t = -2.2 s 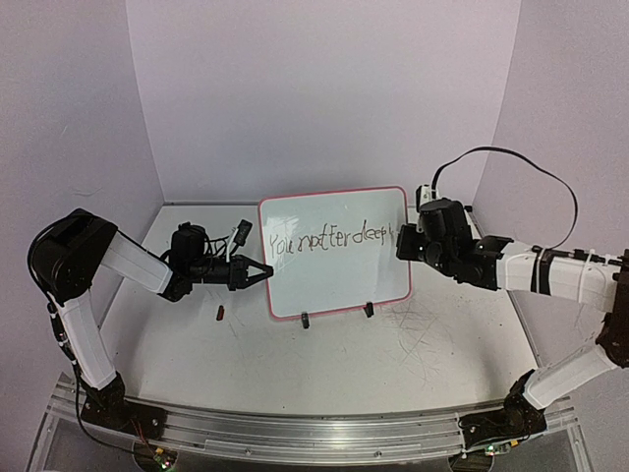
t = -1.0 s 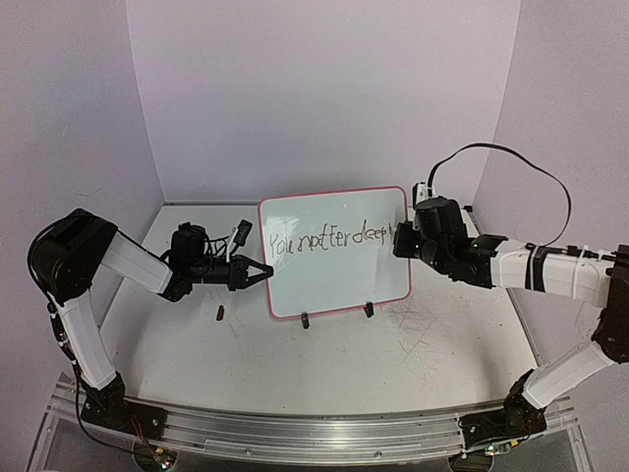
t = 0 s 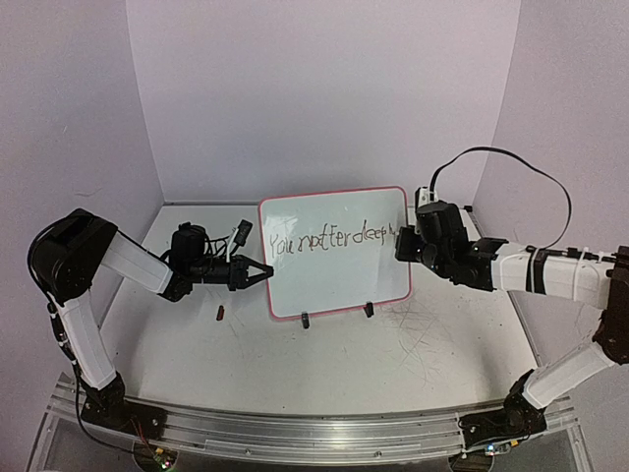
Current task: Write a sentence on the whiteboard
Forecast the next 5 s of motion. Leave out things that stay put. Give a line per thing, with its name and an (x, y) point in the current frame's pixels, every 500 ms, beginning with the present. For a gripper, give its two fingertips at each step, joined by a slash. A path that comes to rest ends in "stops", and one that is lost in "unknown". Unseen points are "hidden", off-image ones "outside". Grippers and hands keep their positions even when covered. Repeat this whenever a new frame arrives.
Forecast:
white marker pen: (405, 239) (406, 236) (407, 238) (404, 245) (408, 244) (412, 243) (410, 244) (422, 233) (428, 227) (424, 233) (420, 235)
robot's left gripper: (271, 272)/(272, 272) (271, 272)/(272, 272) (271, 272)/(272, 272) (271, 272)/(272, 272) (271, 272)/(272, 272) (271, 272)/(272, 272) (272, 272)/(272, 272) (267, 271)/(273, 274) (228, 277)/(242, 277) (210, 289)/(230, 283) (215, 315)/(227, 314)
robot's right gripper: (404, 235)/(407, 235) (405, 227)/(408, 227) (405, 235)/(408, 235) (401, 244)/(404, 245) (402, 240)/(405, 241) (409, 239)/(412, 239) (407, 241)/(410, 242) (427, 219)/(430, 219) (425, 222)/(428, 222) (417, 232)/(420, 232) (411, 231)/(414, 231)

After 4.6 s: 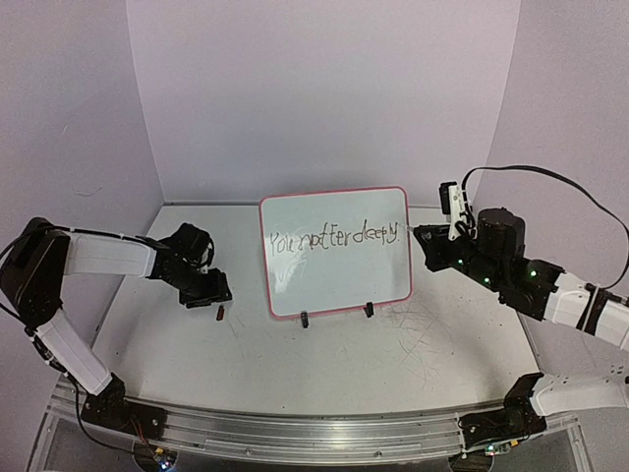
white marker pen: (424, 234) (420, 235) (378, 234) (337, 233) (315, 241) (307, 247) (304, 250) (300, 255) (297, 259) (285, 268) (307, 273)
red marker cap: (220, 313) (220, 313) (242, 290) (264, 266) (273, 260) (275, 262) hidden hidden hidden hidden (300, 280)
robot's left gripper: (210, 302)/(231, 297) (215, 314)/(224, 314) (213, 288)/(216, 288) (256, 255)/(258, 258) (270, 264)/(271, 267) (267, 264)/(269, 268) (268, 267)/(269, 271) (268, 272)/(270, 276) (270, 276)/(272, 280) (282, 279)/(282, 280) (273, 269)/(280, 283)
robot's right gripper: (416, 230)/(419, 230) (410, 232)/(413, 231) (398, 224)/(401, 224) (347, 217)/(348, 216) (316, 237)/(318, 238) (310, 246)/(312, 246) (308, 247)/(310, 247) (302, 256)/(304, 256) (292, 264)/(294, 264) (278, 276)/(280, 277) (298, 273)/(301, 274)

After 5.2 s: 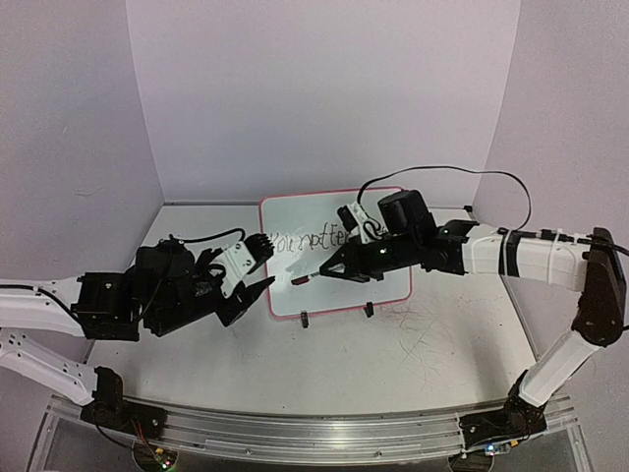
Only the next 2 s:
white marker pen: (320, 273) (379, 339) (404, 350) (428, 337) (433, 340)
red marker cap: (300, 280) (360, 348) (383, 356) (406, 340) (413, 338)
robot's left gripper: (256, 259)/(271, 281) (223, 233)/(250, 249) (222, 234)/(250, 248) (197, 186)/(238, 197) (186, 166)/(232, 177)
robot's right gripper: (321, 272)/(323, 272) (381, 334)/(383, 335) (401, 344)/(412, 353) (427, 303)/(454, 320) (458, 271)/(492, 285)

